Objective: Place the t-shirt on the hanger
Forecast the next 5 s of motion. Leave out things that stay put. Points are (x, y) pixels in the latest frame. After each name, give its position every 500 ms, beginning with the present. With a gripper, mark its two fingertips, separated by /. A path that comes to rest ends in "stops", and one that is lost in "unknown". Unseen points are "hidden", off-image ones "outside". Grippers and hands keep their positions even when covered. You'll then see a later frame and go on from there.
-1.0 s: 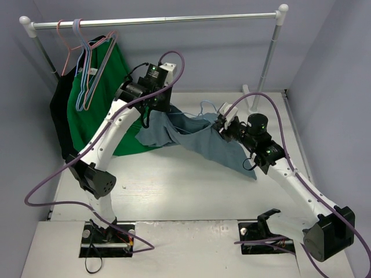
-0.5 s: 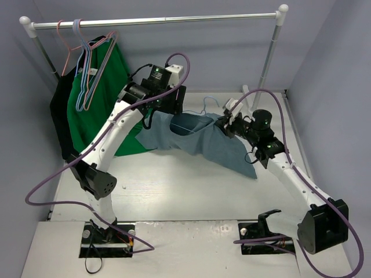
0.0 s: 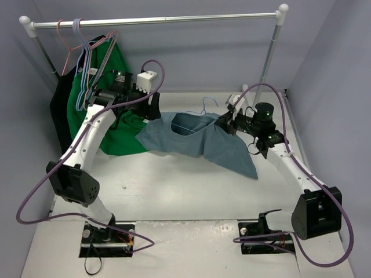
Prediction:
blue-grey t-shirt: (198, 140) (198, 139) (199, 139) (199, 139) (200, 138) (201, 132) (184, 100) (175, 106) (176, 119) (166, 114) (167, 111)
light blue hanger: (196, 121) (194, 121) (193, 121) (192, 123) (194, 119) (196, 110) (189, 55) (187, 47) (183, 58) (169, 51) (169, 50)
robot's left gripper: (151, 112)/(161, 117) (154, 118)/(162, 126) (159, 111)/(166, 120) (170, 118)/(173, 122) (172, 129)/(172, 130) (169, 120)/(169, 121) (160, 76)/(160, 77) (144, 70)/(145, 71) (154, 80)/(155, 80) (148, 71)/(149, 71) (158, 65)/(159, 66)
robot's right gripper: (214, 121)/(214, 121) (211, 121)/(212, 120) (210, 121)/(210, 121) (208, 122)/(209, 122) (210, 121)/(210, 120) (223, 117)/(228, 111) (243, 94)/(258, 85) (252, 88)/(269, 82) (251, 93)/(267, 88) (250, 95)/(267, 90) (251, 97)/(267, 91)

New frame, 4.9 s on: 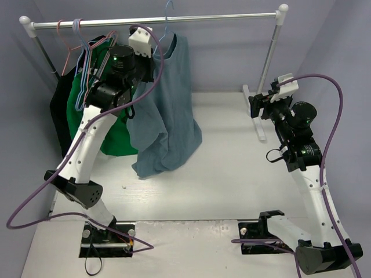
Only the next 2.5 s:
light blue hanger: (165, 46) (178, 57) stops
robot's left gripper: (154, 64)/(154, 64) (158, 67)/(170, 70) (125, 87)/(145, 92) (113, 143)/(131, 148) (108, 158)/(126, 161) (107, 160)/(125, 163)
robot's right gripper: (250, 96)/(267, 91) (250, 99)/(266, 93) (248, 111)/(273, 105) (254, 126)/(278, 124) (255, 129)/(279, 129) (257, 130)/(281, 131)

